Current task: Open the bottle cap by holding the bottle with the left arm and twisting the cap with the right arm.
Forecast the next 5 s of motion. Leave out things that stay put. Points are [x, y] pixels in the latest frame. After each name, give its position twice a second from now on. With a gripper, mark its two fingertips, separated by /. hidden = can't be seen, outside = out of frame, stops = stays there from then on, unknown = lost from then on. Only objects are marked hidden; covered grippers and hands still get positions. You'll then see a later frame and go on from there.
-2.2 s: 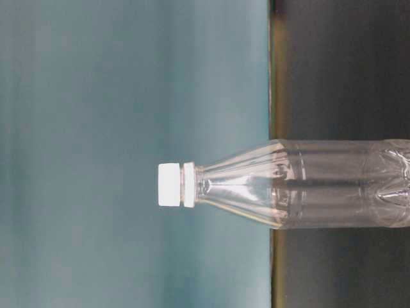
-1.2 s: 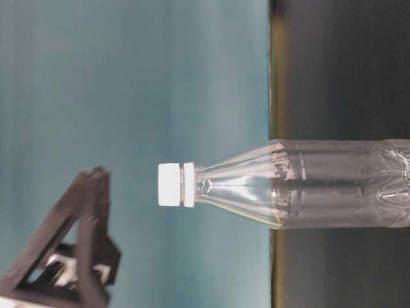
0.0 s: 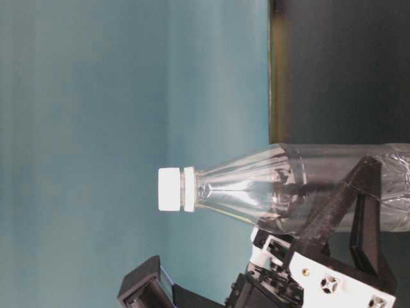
left gripper: outside outside outside [107, 50]/[65, 75] [124, 146]/[87, 211] [170, 164]/[151, 228] [178, 174]/[168, 212] [165, 181]/[163, 203] [162, 196]/[161, 188] [166, 199]/[165, 183] [167, 198]/[169, 178]
right gripper: [372, 158]/[334, 171] [376, 160]/[336, 166] [377, 161]/[337, 166] [377, 161]/[337, 166] [377, 161]/[337, 166] [377, 161]/[337, 166] [377, 163]/[338, 167] [373, 162]/[333, 168] [371, 161]/[332, 167] [376, 163]/[336, 167] [379, 164]/[339, 167]

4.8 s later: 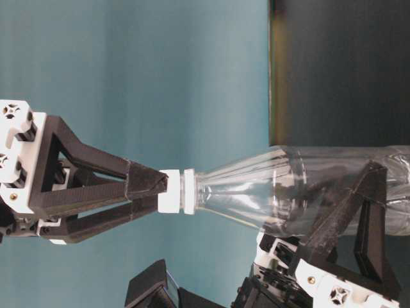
left gripper: [168, 200]/[167, 182] [165, 195]/[172, 173] [109, 159]/[96, 184] [123, 154]/[109, 205] [161, 160]/[153, 226] [177, 168]/[171, 214] [179, 175]/[178, 203] [177, 186]/[180, 191] [177, 194]/[181, 183] [177, 196]/[183, 180] [179, 193]/[188, 171]

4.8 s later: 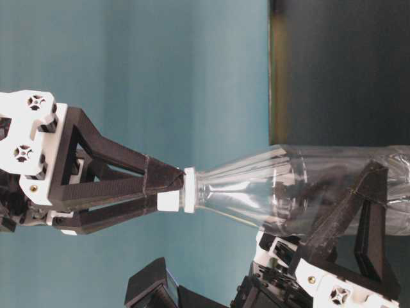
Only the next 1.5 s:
left gripper: [177, 196]/[184, 178] [180, 187]/[194, 160] [168, 151]/[175, 126] [158, 115]/[157, 95]
right gripper: [380, 163]/[340, 167] [380, 163]/[340, 167] [380, 163]/[340, 167] [392, 162]/[348, 168]

